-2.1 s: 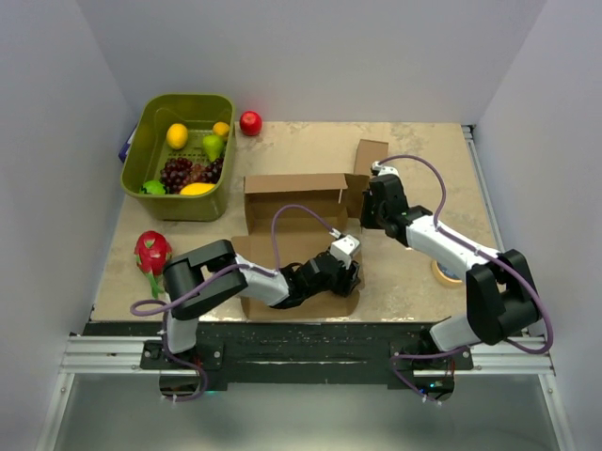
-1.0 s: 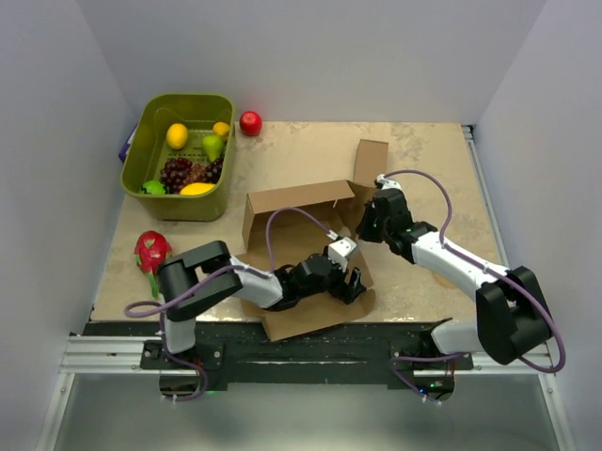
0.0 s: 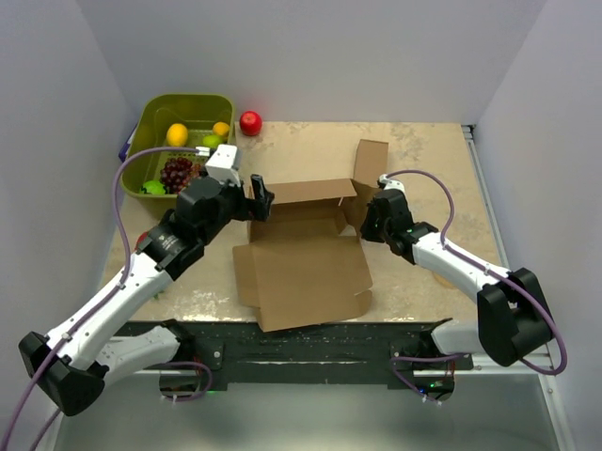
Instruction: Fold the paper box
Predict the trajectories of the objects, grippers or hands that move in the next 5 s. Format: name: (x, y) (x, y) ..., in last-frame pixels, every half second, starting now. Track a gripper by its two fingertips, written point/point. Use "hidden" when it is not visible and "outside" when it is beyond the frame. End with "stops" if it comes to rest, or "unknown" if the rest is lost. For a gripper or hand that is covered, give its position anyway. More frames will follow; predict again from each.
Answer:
brown cardboard mailer box: (306, 251) (304, 249) (300, 247) (300, 245) (303, 244) (302, 245) (301, 245) (304, 242) (309, 239) stops
robot's left gripper: (241, 188)/(273, 194) (239, 199)/(261, 201) (247, 195)/(261, 196) (253, 194)/(262, 195) (251, 195)/(263, 196) (261, 184)/(287, 193) (329, 262)/(350, 275) (343, 270)/(362, 279) (350, 264)/(366, 270) stops
robot's right gripper: (363, 228)/(363, 228) (364, 228)/(365, 228) (366, 227)/(366, 227) (362, 225)/(363, 225) (367, 223)/(368, 223) (365, 223)/(366, 223) (366, 224)/(366, 224) (365, 224)/(366, 224) (370, 223)/(370, 223) (375, 221)/(376, 221) (362, 228)/(362, 228)

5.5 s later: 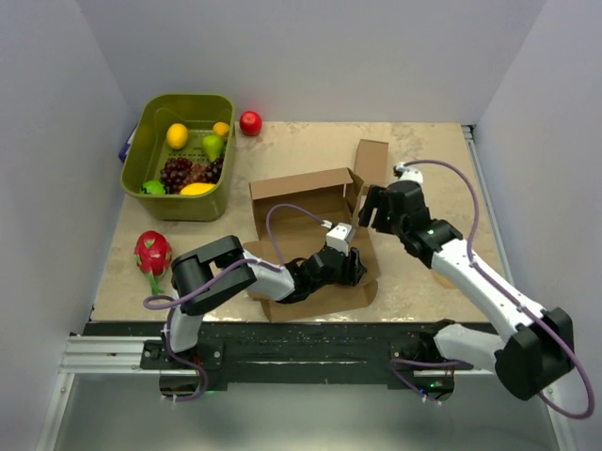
robot's left gripper: (353, 266)/(366, 270) (352, 266)/(365, 271) (352, 267)/(364, 272) (351, 268)/(362, 272) (351, 268)/(362, 272) (351, 267)/(363, 272) (331, 260)/(355, 273) (248, 186)/(279, 189) (242, 192)/(265, 192) (249, 186)/(265, 186) (247, 177)/(263, 176)
robot's right gripper: (361, 213)/(387, 217) (372, 204)/(394, 207) (354, 205)/(376, 202) (345, 200)/(366, 194) (339, 198)/(355, 192) (344, 193)/(348, 192) (347, 193)/(350, 192) (350, 193)/(352, 193) stops

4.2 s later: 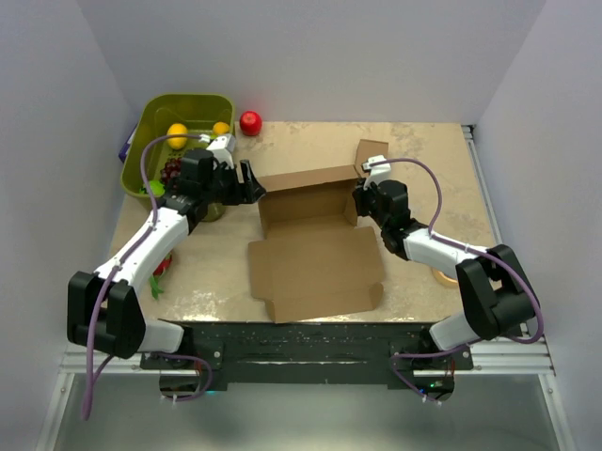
brown cardboard mailer box: (314, 244) (313, 243) (314, 244) (314, 244) (315, 244) (322, 242) (324, 242) (325, 242) (326, 242) (329, 240) (334, 238)
robot's left gripper: (244, 191)/(264, 190) (249, 182)/(265, 182) (249, 181)/(263, 180) (256, 180)/(264, 180) (258, 180)/(265, 180) (266, 182)/(273, 182) (269, 181)/(276, 182) (270, 181)/(276, 182) (270, 182)/(276, 182) (274, 184)/(280, 184) (260, 184)/(280, 188)
robot's right gripper: (354, 192)/(356, 192) (354, 194)/(357, 193) (354, 194)/(356, 194) (351, 199)/(359, 197) (353, 207)/(357, 206) (361, 204)/(363, 204) (363, 203)/(365, 203) (361, 201)/(376, 204) (365, 202)/(374, 204) (372, 203)/(373, 204) (362, 199)/(389, 204)

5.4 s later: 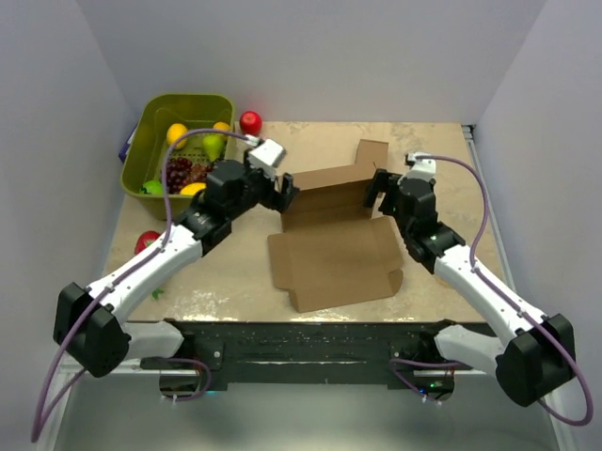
brown cardboard mailer box: (334, 238) (334, 238) (332, 237) (341, 224) (335, 210) (335, 207) (342, 212) (338, 209) (335, 183) (326, 203) (318, 222)
robot's left gripper: (275, 172)/(298, 187) (322, 176)/(340, 201) (314, 174)/(322, 184) (280, 167)/(281, 168) (263, 182)/(263, 182) (268, 185)/(268, 185) (272, 195)/(272, 195) (264, 197)/(287, 205) (269, 152)/(294, 173) (282, 139)/(300, 163) (294, 162)/(296, 164)
robot's right gripper: (369, 186)/(401, 192) (402, 189)/(432, 201) (395, 191)/(424, 202) (395, 190)/(424, 199) (399, 207)/(430, 219) (395, 224)/(423, 238) (389, 223)/(409, 237) (390, 208)/(391, 208) (374, 165)/(375, 165) (353, 187)/(353, 186) (354, 188)/(354, 188)

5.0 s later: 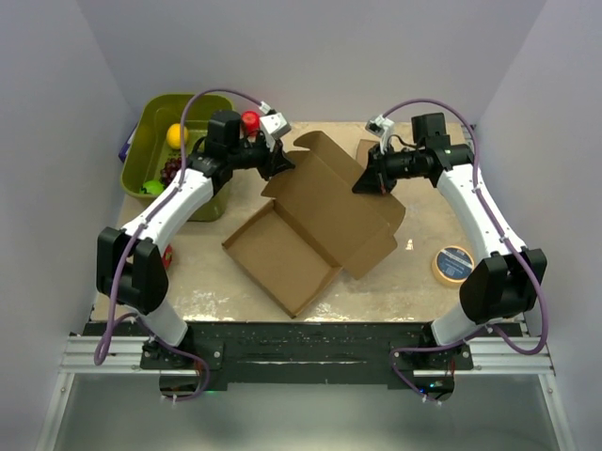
brown cardboard mailer box: (318, 223) (309, 207) (305, 192) (300, 187) (301, 187) (307, 189) (314, 192) (319, 195) stops
tape roll with blue label: (452, 266) (452, 266) (452, 266) (455, 264) (453, 263) (410, 254) (354, 244) (316, 240) stops
robot's left gripper: (295, 164)/(295, 164) (271, 171)/(271, 171) (258, 158)/(258, 158) (247, 155)/(247, 155) (250, 156)/(250, 156) (262, 164)/(262, 164) (267, 167)/(267, 167) stops
robot's right gripper: (354, 188)/(354, 188) (380, 173)/(408, 170) (422, 227)/(451, 245) (435, 254)/(456, 268) (444, 256)/(445, 256) (418, 205)/(418, 205) (327, 227)/(328, 226) (301, 245)/(309, 243) (316, 211)/(348, 208) (375, 179)/(406, 180) (369, 177)/(397, 174)

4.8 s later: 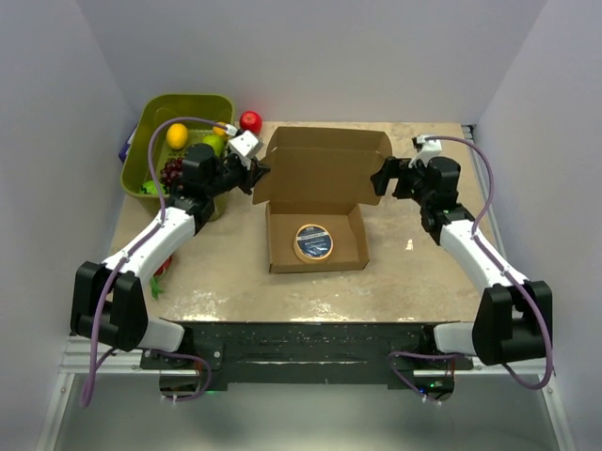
brown cardboard mailer box: (321, 196) (321, 196) (322, 197) (321, 197) (319, 196) (318, 195) (319, 203) (320, 213) (324, 224) (326, 229) (328, 232)
tape roll with blue label: (313, 243) (314, 244) (315, 246) (314, 244) (313, 240) (311, 237) (312, 240) (315, 240) (324, 231) stops
robot's left gripper: (270, 168)/(270, 168) (270, 168)/(270, 168) (271, 169)/(271, 169) (266, 167)/(266, 167) (273, 155)/(273, 155) (275, 164)/(275, 164) (276, 172)/(276, 172) (276, 183)/(276, 183) (279, 201)/(279, 201) (267, 227)/(282, 229) (264, 231)/(282, 241)
robot's right gripper: (372, 177)/(401, 175) (366, 177)/(390, 172) (373, 174)/(381, 171) (368, 176)/(368, 176) (371, 164)/(372, 164) (369, 179)/(369, 179) (371, 188)/(371, 188) (371, 198)/(372, 198) (368, 220)/(373, 221) (371, 229)/(381, 232) (373, 236)/(384, 239)

